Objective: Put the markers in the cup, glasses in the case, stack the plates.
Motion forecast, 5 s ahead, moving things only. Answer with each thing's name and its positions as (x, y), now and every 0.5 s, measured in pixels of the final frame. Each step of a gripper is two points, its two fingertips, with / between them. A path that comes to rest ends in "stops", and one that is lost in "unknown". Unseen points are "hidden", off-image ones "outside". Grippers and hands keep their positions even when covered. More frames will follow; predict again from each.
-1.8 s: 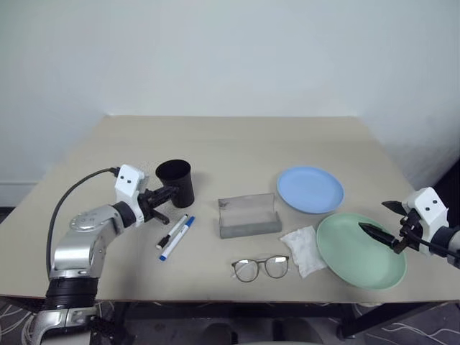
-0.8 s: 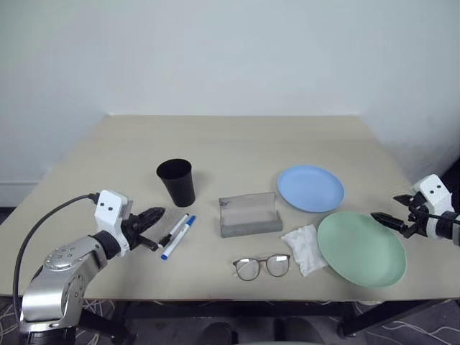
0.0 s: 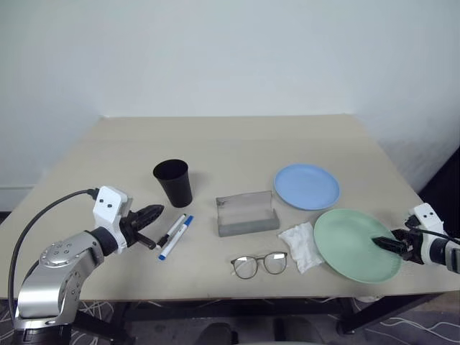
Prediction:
green plate: (357, 246) (352, 238) (347, 215) (315, 183) (312, 184) (310, 185) (309, 184) (308, 184) (308, 184) (306, 184) (301, 182)
white tissue: (305, 247) (305, 247) (305, 247) (308, 249) (308, 249) (308, 249) (308, 248) (307, 247) (307, 247) (307, 232) (310, 190)
left gripper: (162, 206)/(164, 208) (165, 206)/(166, 208) (165, 208)/(166, 210) (166, 206)/(167, 208) (164, 208)/(165, 210) (162, 207)/(163, 209) (161, 204)/(162, 207) (160, 205)/(162, 207) (164, 214)/(166, 216) (171, 227)/(172, 230) (174, 231)/(175, 234)
right gripper: (390, 231)/(372, 239) (378, 222)/(374, 221) (373, 198)/(370, 197) (344, 179)/(341, 175) (339, 179)/(337, 176) (338, 179)/(330, 185) (329, 200)/(319, 219) (316, 224)/(310, 247) (311, 234)/(308, 245) (309, 223)/(308, 226) (311, 183)/(310, 185)

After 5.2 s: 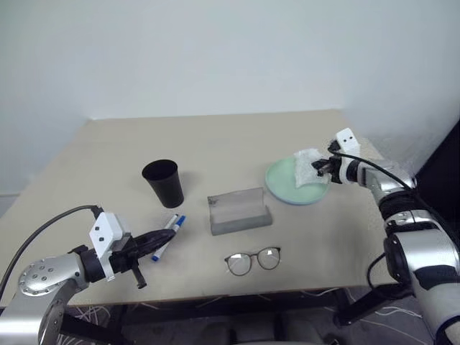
white tissue: (311, 168) (306, 180) stops
left gripper: (175, 231)/(175, 233) (175, 230)/(176, 233) (192, 210)/(193, 213) (233, 216)/(233, 219) (246, 221)/(246, 239) (259, 226)/(259, 258) (260, 232)/(259, 263) (260, 238)/(258, 267) (261, 244)/(260, 267) (262, 255)/(260, 257) (261, 254)/(260, 259)
right gripper: (313, 162)/(311, 165) (322, 147)/(300, 166) (325, 171)/(318, 193) (331, 183)/(332, 209) (331, 189)/(332, 216) (331, 196)/(331, 224) (331, 199)/(332, 226) (331, 201)/(331, 229) stops

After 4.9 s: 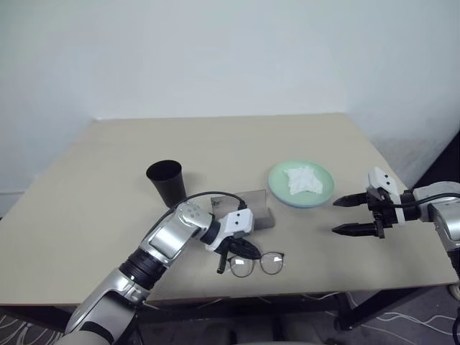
eyeglasses: (257, 264) (257, 264) (257, 264) (260, 262) (268, 225) (248, 208) (250, 229) (246, 244) (246, 244) (246, 244) hidden
grey glasses case: (242, 213) (242, 213) (242, 213) (242, 213) (242, 213) (245, 215) (249, 222) (249, 236) (249, 236) (249, 241) (249, 247)
left gripper: (261, 256)/(260, 258) (262, 246)/(262, 265) (264, 247)/(262, 267) (267, 259)/(266, 262) (275, 220)/(275, 223) (254, 206)/(253, 209) (256, 228)/(255, 231) (254, 235)/(254, 248) (267, 175)/(271, 188) (258, 207)/(259, 212) (254, 234)/(254, 236)
right gripper: (333, 204)/(331, 230) (332, 203)/(331, 229) (333, 202)/(331, 228) (332, 201)/(330, 227) (331, 198)/(328, 223) (329, 197)/(327, 221) (329, 196)/(326, 221) stops

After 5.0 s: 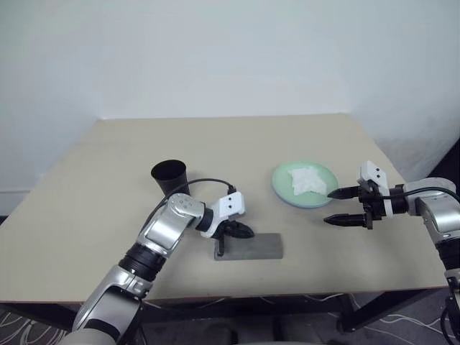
blue-capped marker: hidden hidden (176, 238) (176, 238) (176, 238) (176, 238) (179, 239) (185, 237) (224, 165) (185, 106) (170, 129)
left gripper: (254, 234)/(254, 236) (247, 223)/(247, 225) (219, 204)/(223, 207) (201, 203)/(208, 214) (185, 210)/(196, 222) (180, 223)/(194, 231) (183, 229)/(191, 234) (188, 230)/(193, 233) (225, 159)/(230, 163) (182, 100)/(189, 103) (166, 120)/(173, 121)
right gripper: (326, 196)/(323, 219) (326, 196)/(323, 220) (321, 193)/(318, 217) (316, 194)/(315, 218) (313, 194)/(313, 218) (313, 194)/(313, 218) (313, 194)/(313, 218) (313, 194)/(313, 218) (313, 193)/(312, 218) (312, 192)/(310, 216) (311, 174)/(310, 198)

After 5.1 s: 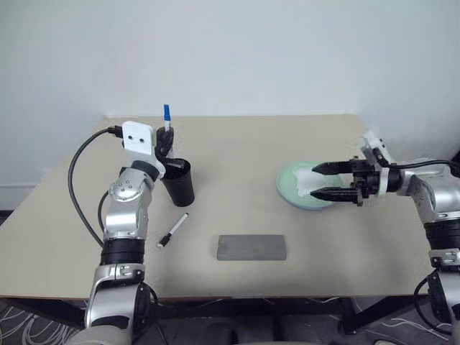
blue-capped marker: (170, 137) (172, 149) (175, 162) (176, 175) (178, 186) (178, 186) (178, 186) (178, 186) hidden (182, 185) (182, 185)
black-capped marker: (172, 231) (172, 231) (171, 231) (170, 232) (168, 232) (168, 232) (168, 232) (189, 223) (200, 183) (159, 121) (165, 144)
left gripper: (165, 127)/(172, 129) (168, 140)/(175, 142) (175, 158)/(188, 166) (181, 178)/(202, 193) (185, 199)/(213, 221) (171, 213)/(195, 224) (170, 223)/(185, 231) (191, 216)/(196, 219) (201, 176)/(205, 179) (155, 115)/(161, 116) (161, 137)/(167, 137)
right gripper: (311, 170)/(310, 193) (313, 158)/(311, 183) (312, 159)/(311, 183) (312, 159)/(310, 184) (310, 162)/(308, 185) (310, 163)/(308, 188) stops

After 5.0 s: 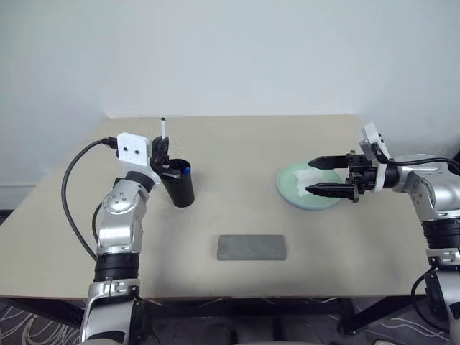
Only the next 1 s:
black-capped marker: (165, 144) hidden (178, 185)
left gripper: (161, 137)/(167, 137) (154, 137)/(185, 145) (157, 154)/(183, 171)

